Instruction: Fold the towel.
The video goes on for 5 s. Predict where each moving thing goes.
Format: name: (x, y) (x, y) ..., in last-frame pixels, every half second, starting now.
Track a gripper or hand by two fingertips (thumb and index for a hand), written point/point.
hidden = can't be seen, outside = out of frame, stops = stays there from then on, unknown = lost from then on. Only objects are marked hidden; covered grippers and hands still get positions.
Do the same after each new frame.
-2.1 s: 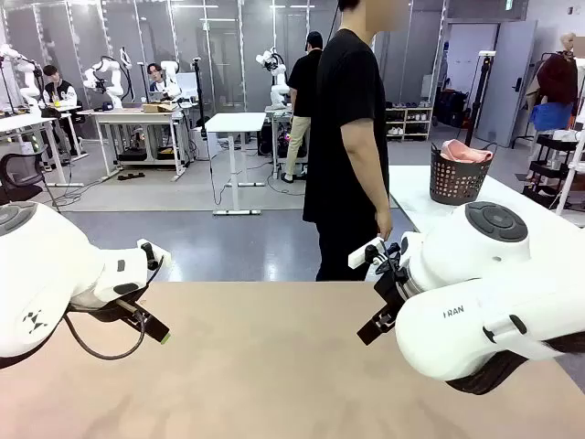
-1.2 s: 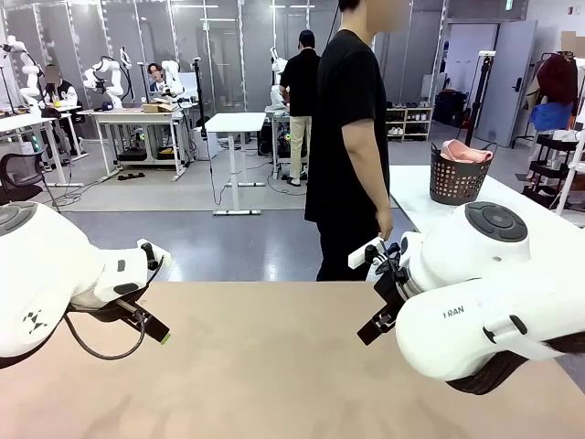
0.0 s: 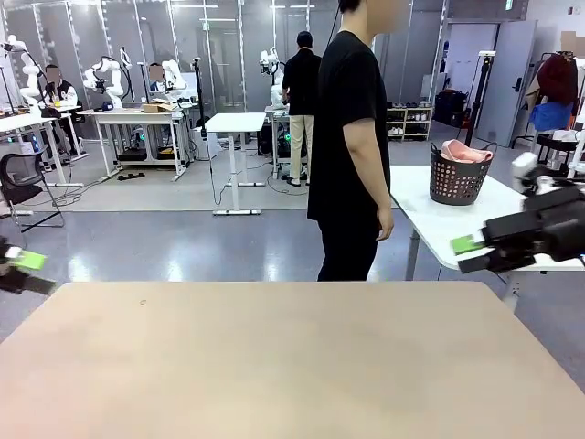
black perforated basket: (459, 176) (459, 176) (459, 176) (459, 176) (456, 179) (445, 200) (433, 227) (441, 278) stops
pink towel: (462, 166) (462, 166) (462, 166) (462, 166) (458, 168) (448, 187) (436, 211) (444, 265) (443, 270) (423, 252) (325, 182)
hand on the left: (391, 233)/(382, 241) (392, 231)/(383, 239) (394, 227)/(386, 235) (386, 223)/(378, 230) (353, 231)/(346, 238) (306, 247)/(300, 255) (256, 266)/(251, 274) (256, 264)/(253, 275) (448, 253)/(460, 259) (410, 240)/(414, 254) (290, 164)/(302, 177)
hand on the right: outside outside outside (425, 143)/(431, 157) (428, 153)/(431, 166) (417, 168)/(423, 175) (402, 183)/(413, 186) (433, 220)/(443, 229) (439, 227)/(448, 230) (446, 225)/(450, 230) (448, 224)/(455, 228)
robot's left gripper: (44, 270)/(55, 290) outside outside stops
robot's right gripper: (459, 271)/(453, 250) (567, 297)/(581, 261) outside stops

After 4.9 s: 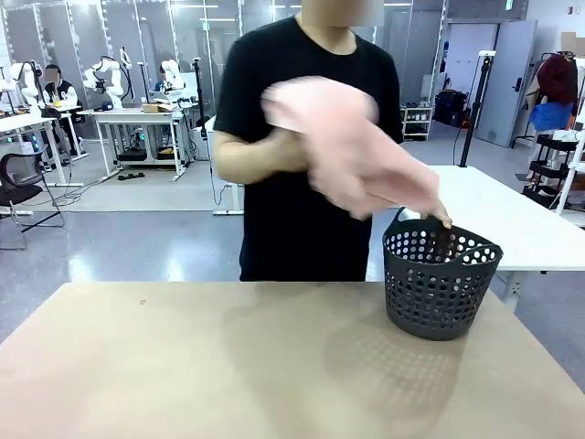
pink towel: (349, 148) (230, 316) (253, 297) (272, 287) (278, 276) (269, 272) (259, 299) (257, 263) (241, 249) (245, 250) (250, 250)
hand on the left: (302, 137)/(314, 154) (243, 271)/(257, 272) (276, 233)/(281, 240) (294, 208)/(295, 221) (282, 236)/(278, 251) (218, 230)/(219, 241) (181, 241)/(181, 250) (158, 180)/(160, 190) (113, 166)/(118, 177) (118, 170)/(120, 182) (124, 172)/(122, 185)
hand on the right: (447, 226)/(452, 230) (454, 219)/(470, 222) (334, 202)/(333, 205) (306, 187)/(300, 193) (316, 157)/(309, 162) (328, 172)/(319, 181) (303, 247)/(304, 264) (344, 187)/(341, 198) (361, 171)/(352, 184) (368, 171)/(358, 181) (374, 170)/(364, 179)

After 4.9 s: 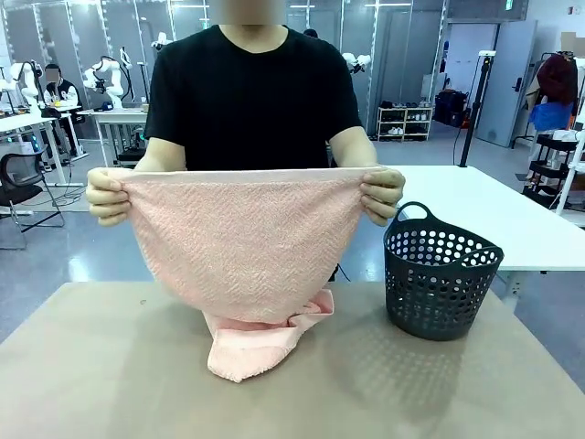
pink towel: (249, 251) (254, 250) (258, 249) (261, 249) (261, 250) (259, 249) stops
hand on the left: (122, 173)/(122, 186) (129, 169)/(125, 181) (135, 165)/(129, 177) (139, 163)/(131, 175) (139, 164)/(131, 176) (138, 162)/(131, 174) (137, 161)/(131, 172) (136, 160)/(132, 170) stops
hand on the right: (373, 170)/(363, 178) (381, 171)/(371, 179) (388, 172)/(378, 180) (394, 172)/(384, 181) (398, 173)/(387, 182) (397, 172)/(386, 181) (396, 172)/(385, 180) (395, 171)/(385, 179) (395, 171)/(386, 179) (395, 170)/(387, 178) (395, 167)/(385, 174)
robot's left gripper: outside outside outside outside outside (41, 112)/(72, 84) (102, 139)/(127, 111) (138, 156)/(156, 126) (157, 186)/(173, 157) (160, 203)/(175, 177) (165, 203)/(175, 185)
robot's right gripper: outside (583, 140)/outside (541, 100)/(552, 128) (551, 100)/(562, 127) (481, 101)/(490, 127) (402, 113)/(413, 142) (381, 137)/(394, 168) (375, 150)/(387, 181) (359, 178)/(369, 211) (355, 200)/(360, 219) (354, 207)/(354, 211)

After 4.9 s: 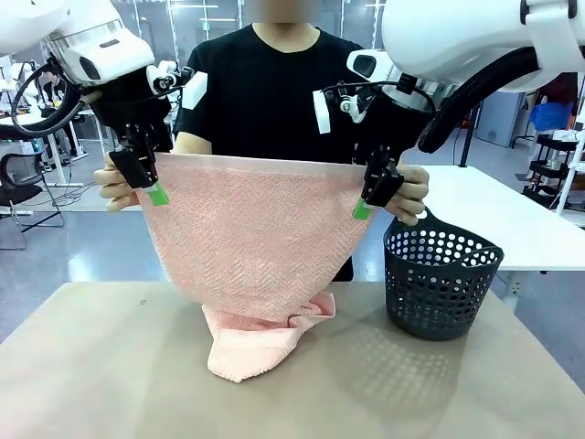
pink towel: (257, 245) (257, 247) (257, 248) (254, 248) (253, 248) (253, 242) (251, 257) (253, 259) (255, 248) (254, 236) (254, 240)
hand on the left: (134, 157)/(131, 166) (135, 162)/(131, 170) (136, 164)/(133, 171) (142, 209)/(144, 226) (197, 287)/(196, 297) (226, 270)/(232, 283) (238, 228)/(251, 240) (244, 194)/(258, 203) (212, 144)/(216, 154) (176, 108)/(176, 121) (171, 125)/(181, 142)
hand on the right: (395, 167)/(386, 174) (393, 167)/(384, 174) (392, 169)/(382, 174) (380, 196)/(373, 208) (334, 290)/(348, 304) (321, 269)/(317, 286) (323, 215)/(311, 228) (339, 169)/(332, 182) (355, 138)/(350, 150) (357, 123)/(349, 135) (345, 133)/(331, 145)

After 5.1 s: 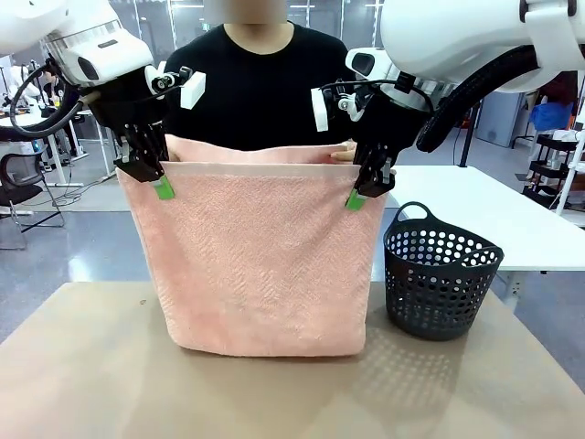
hand on the left: (167, 140)/(178, 157) (135, 156)/(138, 169) (131, 154)/(134, 164) (129, 156)/(134, 165) (128, 158)/(133, 166) (138, 150)/(145, 162) (145, 142)/(154, 156) (139, 143)/(157, 163) (140, 145)/(145, 160) (139, 146)/(138, 157) (138, 145)/(136, 157)
hand on the right: (346, 145)/(331, 155) (370, 149)/(365, 164) (385, 166)/(378, 181) (384, 167)/(378, 180) (384, 169)/(377, 179) (382, 157)/(375, 170) (382, 146)/(374, 160) (386, 145)/(376, 158) stops
robot's left gripper: (170, 197)/(170, 196) (170, 197)/(170, 196) (170, 197)/(170, 196) (170, 197)/(170, 196) (168, 199)/(172, 193) (154, 184)/(167, 156) (136, 142)/(148, 106) (138, 136)/(150, 99) (145, 144)/(158, 107) (154, 160)/(169, 129) (173, 190)/(188, 161)
robot's right gripper: (351, 208)/(351, 208) (351, 208)/(351, 208) (351, 208)/(351, 208) (351, 207)/(351, 208) (350, 203)/(352, 212) (355, 168)/(361, 201) (364, 113)/(368, 153) (364, 107)/(368, 149) (363, 115)/(368, 157) (353, 130)/(359, 168) (344, 155)/(350, 188)

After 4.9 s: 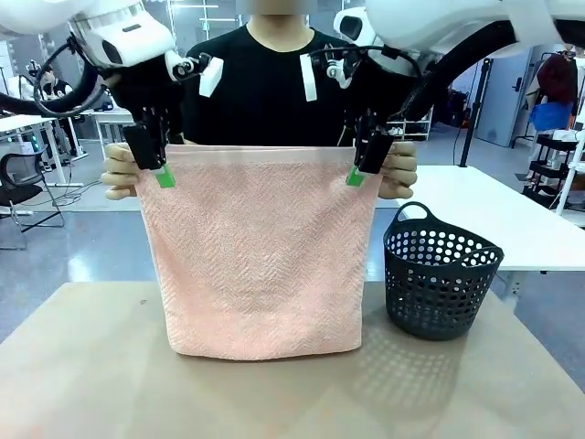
pink towel: (259, 247) (258, 245) (257, 246) (256, 248) (255, 249) (255, 248) (255, 236) (255, 192) (255, 192) (255, 194) (254, 209)
hand on the left: (138, 145)/(136, 157) (137, 142)/(134, 154) (136, 143)/(133, 155) (134, 145)/(131, 156) (158, 233)/(157, 248) (177, 299)/(177, 316) (174, 271)/(168, 289) (153, 134)/(146, 148) (154, 115)/(150, 128) (161, 117)/(156, 130) (143, 139)/(136, 154)
hand on the right: (386, 145)/(377, 157) (388, 141)/(378, 154) (386, 141)/(378, 151) (384, 141)/(378, 149) (368, 229)/(368, 243) (354, 294)/(359, 311) (350, 263)/(353, 281) (373, 135)/(370, 152) (379, 123)/(373, 137) (377, 127)/(373, 141) (377, 141)/(374, 156)
robot's left gripper: (170, 185)/(185, 156) (181, 192)/(187, 181) (184, 191)/(185, 187) (180, 191)/(181, 189) stops
robot's right gripper: (344, 150)/(351, 184) (343, 180)/(343, 180) (342, 178)/(343, 182) (340, 181)/(340, 183) stops

